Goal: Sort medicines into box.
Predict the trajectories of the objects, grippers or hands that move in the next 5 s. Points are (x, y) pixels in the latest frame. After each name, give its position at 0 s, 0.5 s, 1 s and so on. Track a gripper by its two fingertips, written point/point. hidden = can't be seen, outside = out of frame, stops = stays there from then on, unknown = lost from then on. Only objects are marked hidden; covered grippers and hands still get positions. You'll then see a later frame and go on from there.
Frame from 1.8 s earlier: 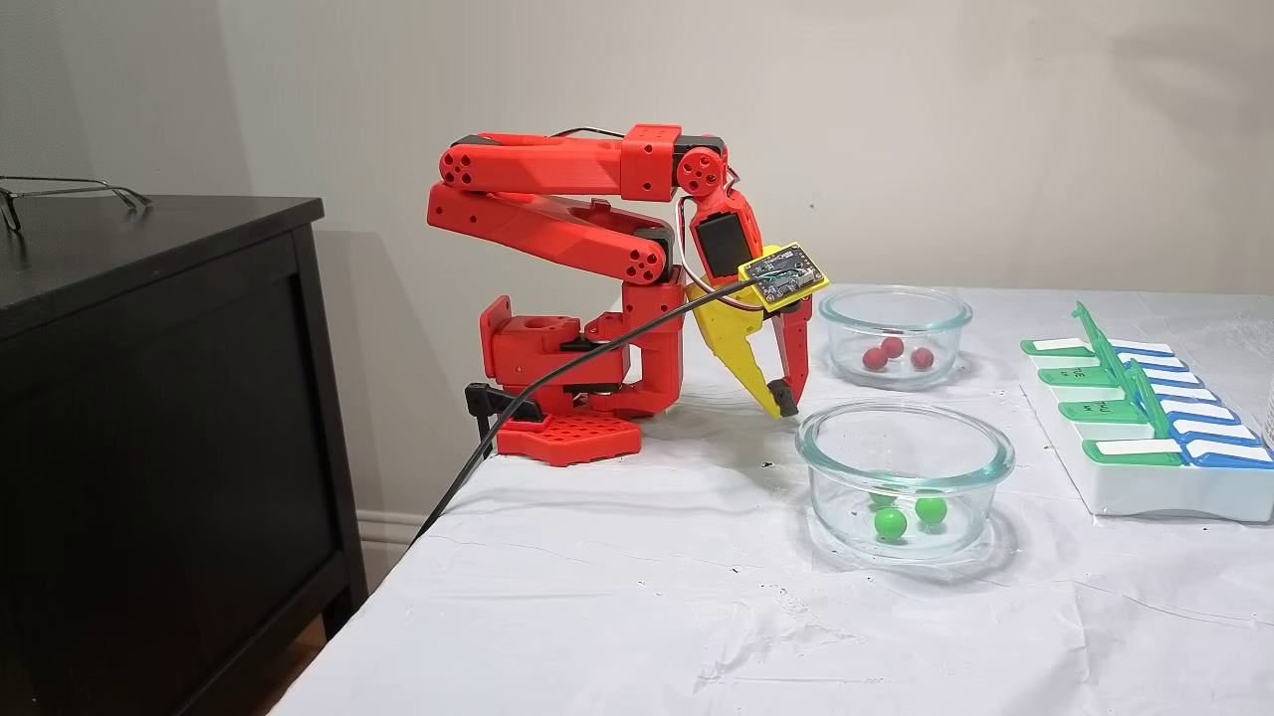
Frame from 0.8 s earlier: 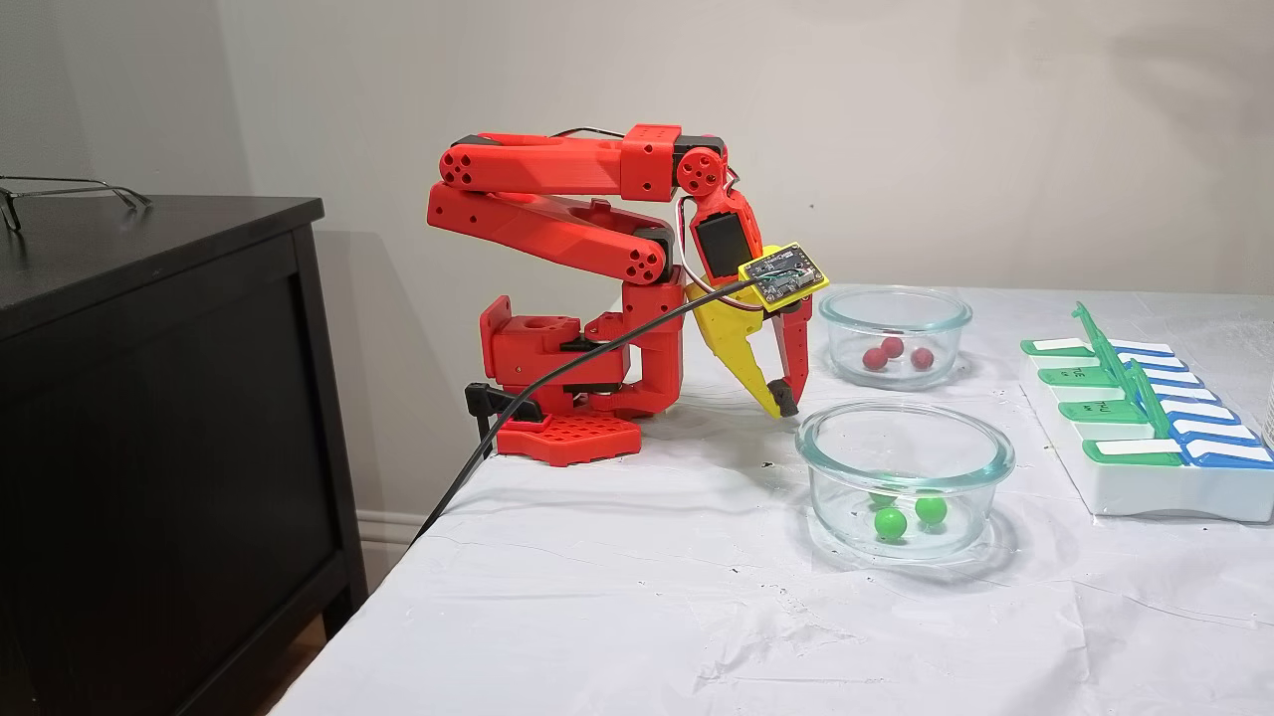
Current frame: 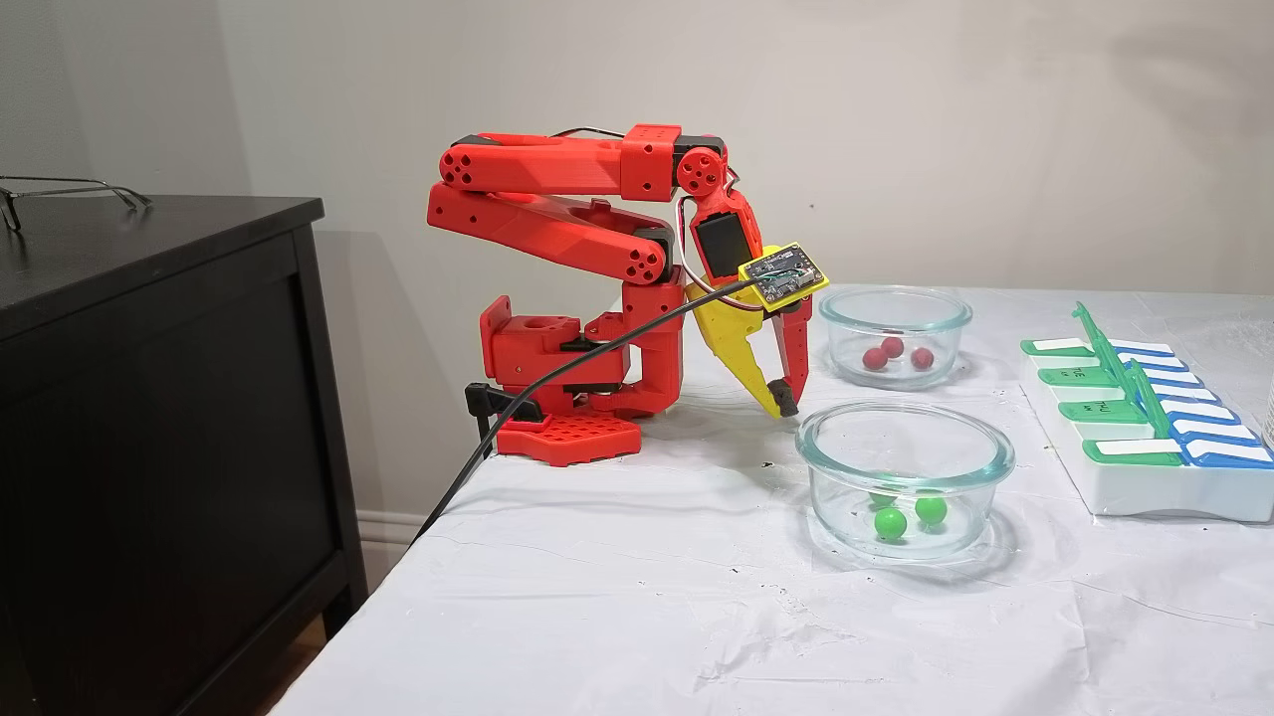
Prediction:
red and yellow gripper: (778, 418)/(792, 414) (776, 407)/(790, 403) (816, 330)/(828, 322) (848, 191)/(860, 181) (847, 249)/(860, 244) (862, 276)/(880, 270) (879, 294)/(903, 285) (878, 319)/(903, 313) (869, 332)/(899, 327) (864, 345)/(900, 338) (866, 353)/(905, 345)

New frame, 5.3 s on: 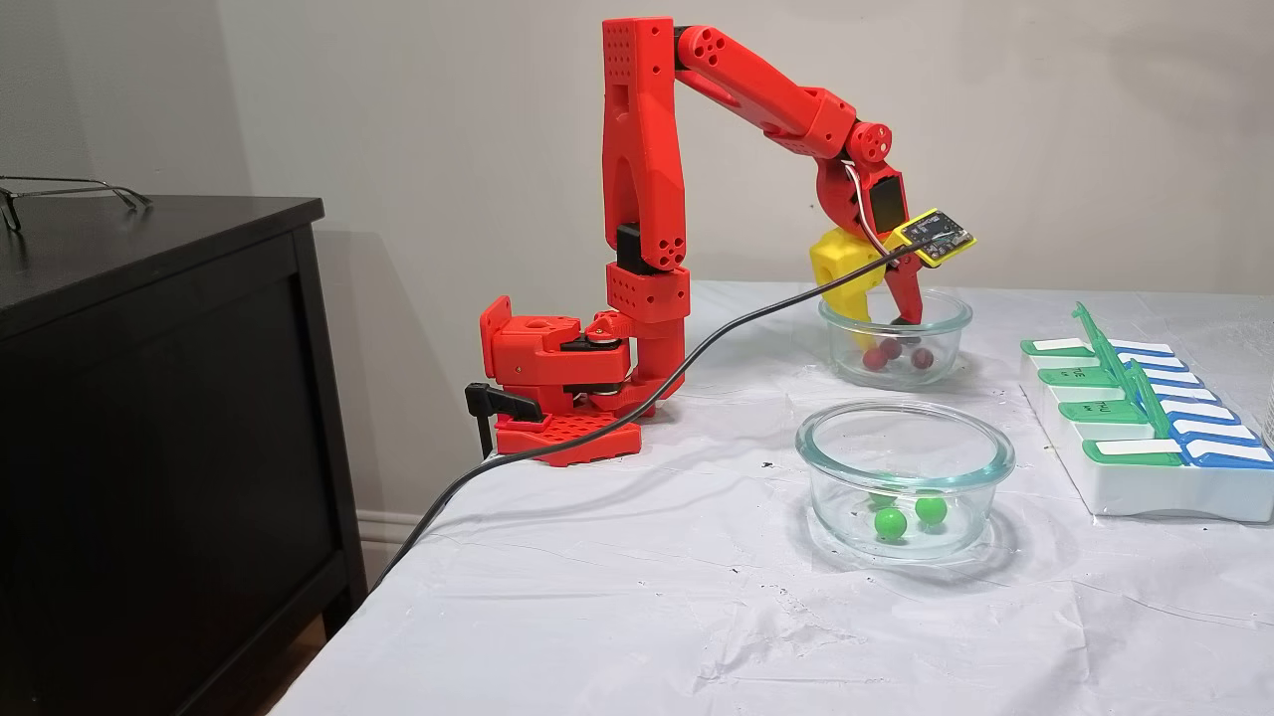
red ball: (890, 348) (890, 348) (890, 346) (894, 346) (888, 346) (886, 302) (992, 280) (1030, 306) (1059, 333) (1057, 340) hidden
red and yellow gripper: (870, 354)/(910, 346) (870, 354)/(908, 346) (870, 354)/(908, 346) (875, 354)/(904, 350) (870, 352)/(896, 350) (872, 311)/(898, 305) (976, 290)/(1006, 280) (1014, 318)/(1044, 305) (1042, 347)/(1073, 331) (1039, 356)/(1072, 338) (1024, 351)/(1066, 331)

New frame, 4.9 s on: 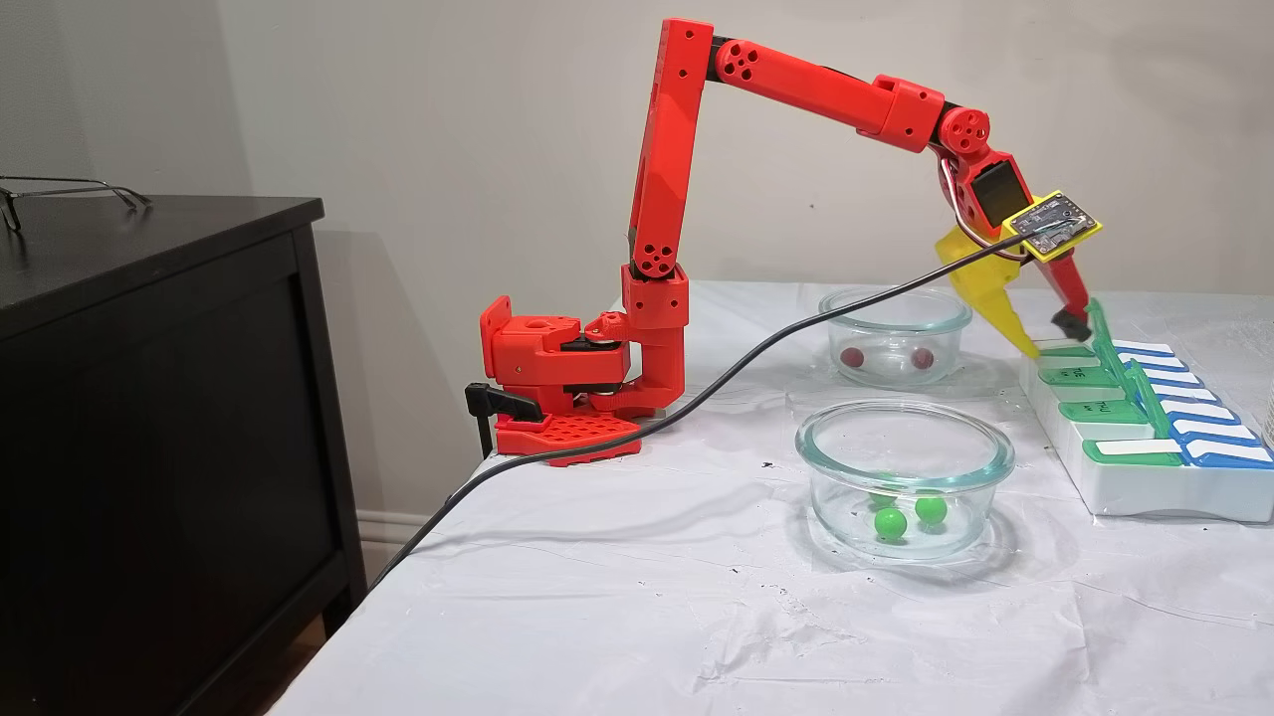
red ball: (852, 358) (852, 358) (852, 358) (852, 358) (851, 356) (850, 352) (851, 352) (853, 350) (855, 349) (856, 348) (880, 317)
red ball: (922, 358) (922, 358) (922, 358) (922, 358) (920, 356) (892, 356) (854, 358) stops
red and yellow gripper: (1035, 358)/(1081, 336) (949, 307)/(968, 301) (884, 317)/(906, 316) (848, 341)/(881, 340) (846, 356)/(887, 354) (840, 358)/(879, 356) (836, 357)/(875, 355) (836, 359)/(871, 357) (837, 360)/(869, 357) (838, 360)/(867, 356) (865, 328)/(891, 323)

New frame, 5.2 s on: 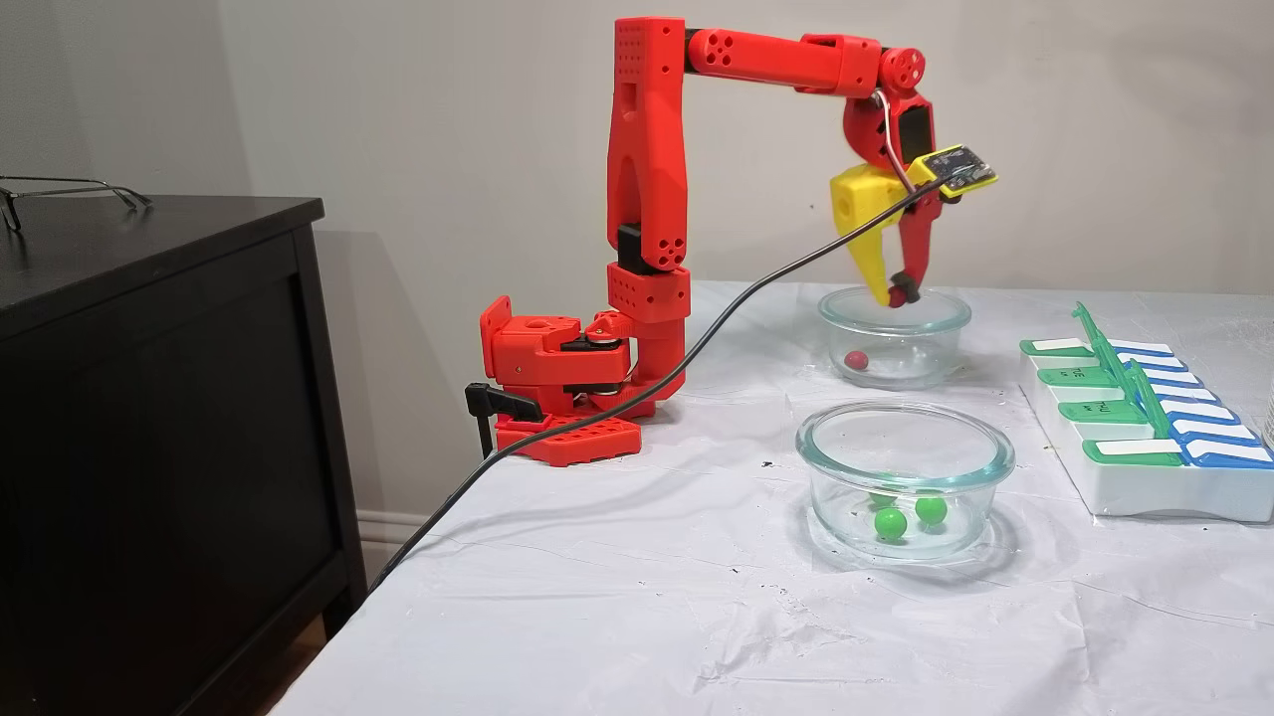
red ball: (896, 296) (1007, 284) (1025, 346) (1052, 363) (1078, 379) (1067, 373) (1053, 360) (1060, 369) hidden hidden hidden
red and yellow gripper: (884, 306)/(908, 300) (993, 296)/(1023, 284) (1009, 358)/(1043, 348) (1036, 376)/(1070, 365) (1062, 394)/(1096, 381) (1053, 386)/(1085, 374) (1038, 373)/(1071, 362) (1045, 383)/(1078, 370) (1033, 367)/(1061, 356) (1002, 330)/(1024, 322) (971, 292)/(987, 288)

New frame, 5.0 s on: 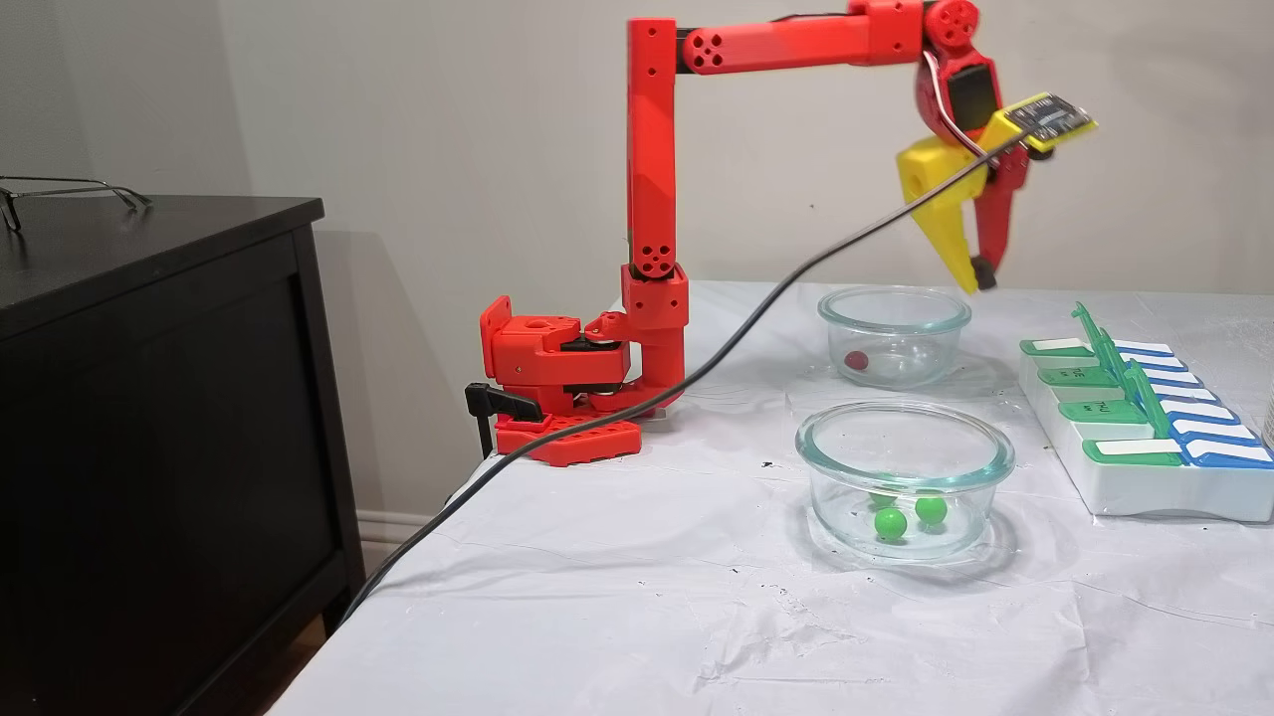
red and yellow gripper: (971, 292)/(987, 288) (878, 306)/(892, 304) (867, 324)/(888, 320) (855, 341)/(885, 336) (844, 358)/(882, 352) (840, 364)/(877, 360) (841, 365)/(873, 362) (838, 361)/(872, 359) stops

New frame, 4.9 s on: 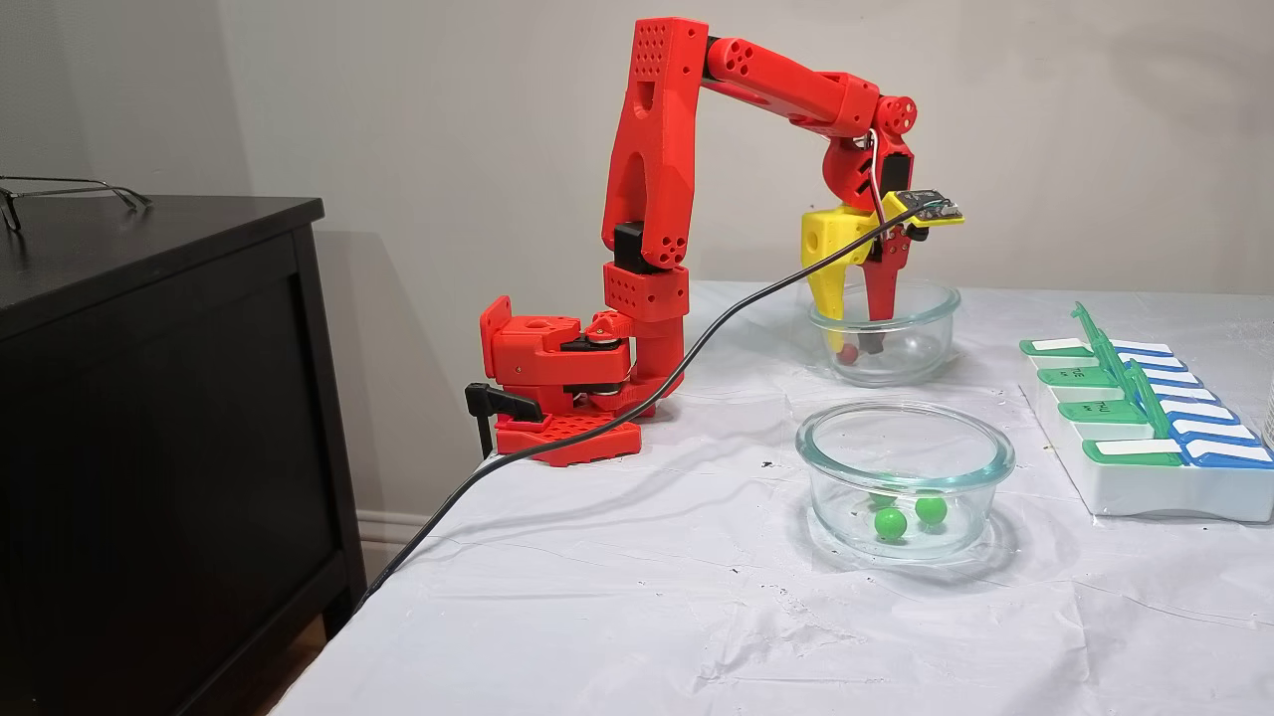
red ball: (846, 354) (846, 352) (846, 351) (845, 349) (850, 339) (879, 308) (967, 273) (1011, 335) (1050, 374) (1089, 413) hidden
red and yellow gripper: (834, 352)/(870, 352) (832, 356)/(868, 354) (833, 358)/(863, 355) (834, 360)/(859, 356) (839, 349)/(863, 346) (863, 316)/(889, 313) (953, 288)/(984, 275) (995, 353)/(1029, 334) (1034, 387)/(1072, 366) (1073, 422)/(1115, 397) (1093, 438)/(1151, 406)

